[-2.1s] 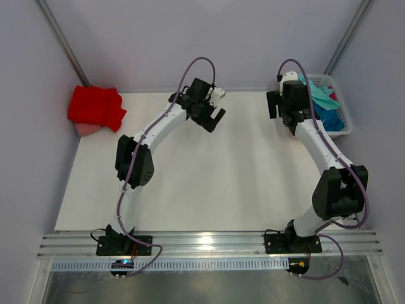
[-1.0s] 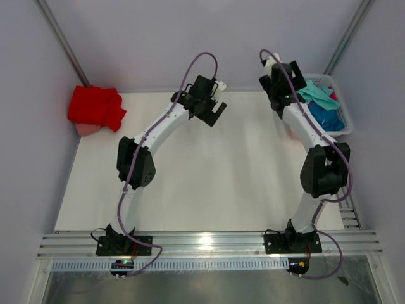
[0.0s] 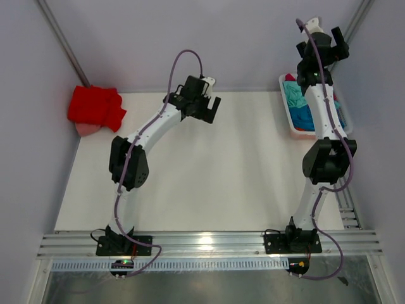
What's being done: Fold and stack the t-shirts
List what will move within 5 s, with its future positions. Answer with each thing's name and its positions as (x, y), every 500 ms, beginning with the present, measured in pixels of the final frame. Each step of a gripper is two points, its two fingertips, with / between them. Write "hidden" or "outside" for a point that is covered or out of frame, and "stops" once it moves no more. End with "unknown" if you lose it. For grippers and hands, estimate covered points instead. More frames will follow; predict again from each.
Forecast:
teal t-shirt: (310, 94) (310, 94) (310, 94) (310, 94) (310, 94) (310, 94) (310, 94) (310, 94) (309, 94) (269, 77) (238, 112)
robot's left gripper: (194, 110)/(213, 118) (195, 109)/(214, 117) (193, 113)/(211, 120) (193, 115)/(211, 123) (184, 107)/(203, 116) (174, 109)/(193, 120) (171, 111)/(189, 122) (174, 118)/(191, 129) (178, 122)/(189, 129) (181, 117)/(197, 127) (178, 108)/(197, 119)
robot's right gripper: (321, 56)/(346, 46) (303, 84)/(329, 83) (300, 79)/(324, 78) (306, 91)/(328, 94) (304, 98)/(323, 100) (311, 99)/(332, 96) (307, 95)/(327, 91) (307, 98)/(323, 94) (314, 96)/(315, 96) (290, 58)/(291, 58) (252, 96)/(252, 96)

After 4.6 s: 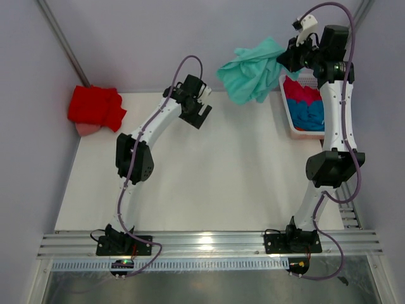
teal t-shirt: (253, 71) (232, 129) (234, 131) (234, 131) (230, 128) (222, 124) (215, 120) (178, 118) (176, 123) stops
robot's left gripper: (181, 117)/(198, 127) (176, 104)/(195, 115) (194, 108)/(210, 120) (207, 130)/(215, 143) (207, 127)/(217, 141) (210, 124)/(210, 124) (180, 73)/(180, 73) (161, 60)/(162, 61) (175, 83)/(176, 83) (187, 82)/(187, 82) (185, 85)/(185, 85)
robot's right gripper: (279, 59)/(280, 59) (249, 110)/(250, 110) (247, 116)/(247, 115) (244, 111)/(244, 111) (243, 111)/(244, 111) (243, 113)/(244, 113) (239, 119)/(245, 111) (233, 118)/(240, 111) (203, 126)/(208, 118) (202, 130)/(208, 121) (205, 135)/(212, 125)

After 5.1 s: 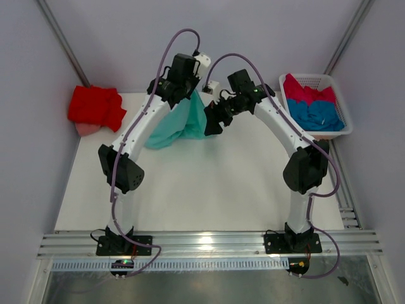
teal t-shirt: (177, 123) (184, 131) (196, 135) (216, 146) (217, 150) (218, 156) stops
robot's left gripper: (185, 87)/(185, 87) (202, 98)/(202, 98) (212, 121)/(212, 121) (221, 112)/(221, 112) (223, 120)/(223, 120) (215, 131)/(215, 131) (200, 132)/(200, 133) (187, 124)/(203, 137) (198, 133)/(209, 147) (199, 139)/(202, 158) (210, 141)/(212, 158)
robot's right gripper: (205, 134)/(212, 123) (217, 111)/(230, 102) (236, 102)/(252, 95) (230, 111)/(246, 104) (232, 112)/(247, 105) (232, 112)/(248, 104) (244, 99)/(262, 91) (243, 112)/(260, 103) (252, 115)/(268, 107) (251, 119)/(267, 112) (251, 112)/(268, 106)

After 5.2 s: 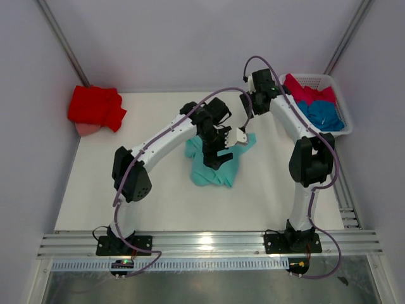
robot's left gripper: (217, 152)/(217, 169) (224, 152)/(227, 168) (234, 163)/(239, 179) (218, 158)/(225, 175) (203, 169)/(206, 186) (223, 165)/(228, 182) (237, 185)/(238, 202) (235, 175)/(236, 192) (227, 172)/(227, 183) (229, 166)/(229, 166) (225, 114)/(225, 114)
robot's right gripper: (251, 116)/(267, 109) (254, 109)/(271, 103) (305, 100)/(327, 95) (308, 139)/(329, 135) (282, 160)/(296, 150) (279, 162)/(292, 155) (275, 159)/(288, 152) (274, 159)/(288, 153) (274, 159)/(288, 153) (273, 160)/(287, 153) (262, 152)/(272, 145)

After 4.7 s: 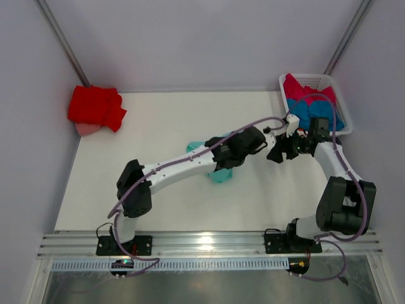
teal t-shirt: (218, 155) (218, 149) (196, 151) (197, 157) (199, 158) (199, 158) (202, 154) (189, 130) (177, 143) (200, 137) (151, 119)
robot's left gripper: (233, 139)/(233, 139) (209, 102)/(210, 103) (201, 112)/(202, 113) (203, 116)/(212, 128) (194, 140)/(205, 156) (189, 155)/(198, 170) (198, 153)/(198, 153) (174, 88)/(174, 89) (174, 90)/(174, 90) (189, 95)/(189, 96) (122, 62)/(123, 62)
robot's right gripper: (268, 157)/(280, 150) (253, 147)/(262, 140) (241, 150)/(250, 142) (242, 152)/(251, 143) (240, 151)/(249, 142) (237, 151)/(245, 143) (239, 155)/(248, 146) (238, 156)/(247, 147) (237, 156)/(246, 148) (239, 153)/(249, 145) (239, 150)/(250, 143)

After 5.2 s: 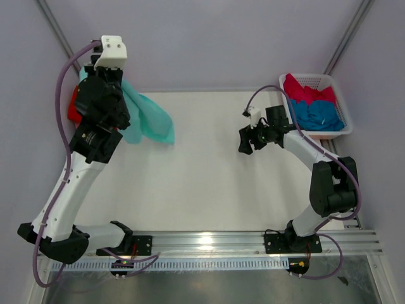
teal t-shirt: (134, 113) (134, 134) (204, 124) (197, 152) (202, 166) (205, 175) stops
robot's left gripper: (96, 63)/(97, 63) (139, 71)/(139, 71) (182, 102)/(183, 102) (188, 121)/(188, 121) (198, 137)/(198, 137) (197, 164)/(201, 181) (185, 161)/(192, 182) (179, 149)/(195, 161) (179, 140)/(194, 148) (180, 152)/(191, 152) (181, 166)/(190, 165)
robot's right gripper: (239, 150)/(250, 143) (239, 150)/(250, 142) (239, 149)/(250, 142) (237, 151)/(248, 144) (226, 158)/(233, 148) (227, 159)/(235, 149) (228, 155)/(236, 145) (230, 156)/(239, 146) stops

